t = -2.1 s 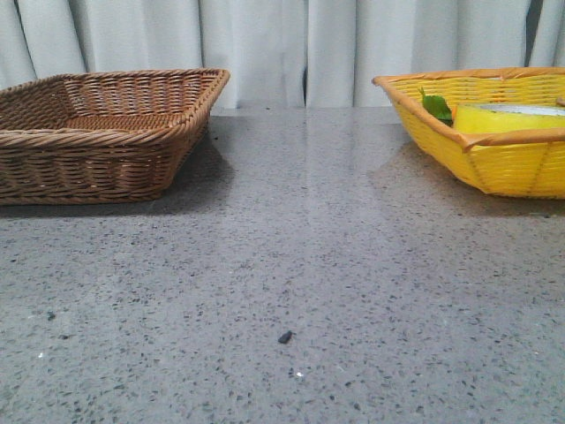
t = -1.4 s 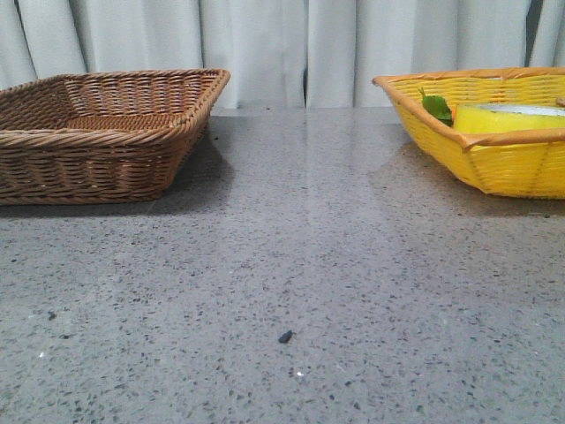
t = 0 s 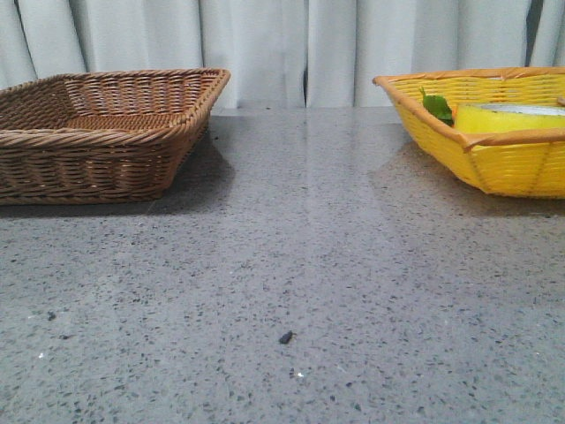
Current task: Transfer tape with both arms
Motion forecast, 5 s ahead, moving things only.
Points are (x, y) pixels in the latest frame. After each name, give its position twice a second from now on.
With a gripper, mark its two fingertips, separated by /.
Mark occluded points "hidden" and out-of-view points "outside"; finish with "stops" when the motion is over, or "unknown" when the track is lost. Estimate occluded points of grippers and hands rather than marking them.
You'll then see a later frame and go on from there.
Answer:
yellow tape roll: (516, 140) (516, 140) (516, 140) (516, 140) (516, 140) (516, 140) (516, 140) (516, 140) (524, 143) (521, 29) hidden
right black gripper: outside outside outside outside outside outside outside (493, 19)/(561, 33) (464, 131)/(524, 127) (464, 20)/(494, 14) outside

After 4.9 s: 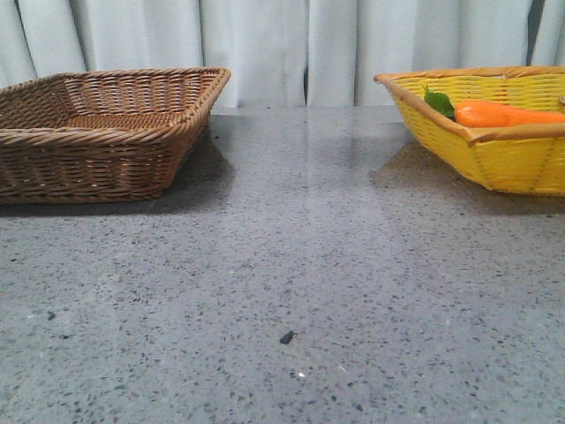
yellow tape roll: hidden (304, 143) (334, 149) (337, 148) (340, 148) (341, 147) (343, 144) (283, 137) (186, 126) (109, 120) (102, 130)
left black gripper: outside outside outside outside (255, 30)/(319, 20) (275, 98)/(334, 95) (288, 122)/(324, 120) (232, 116)/(262, 114) (133, 90)/(166, 89) (56, 70)/(92, 69) outside

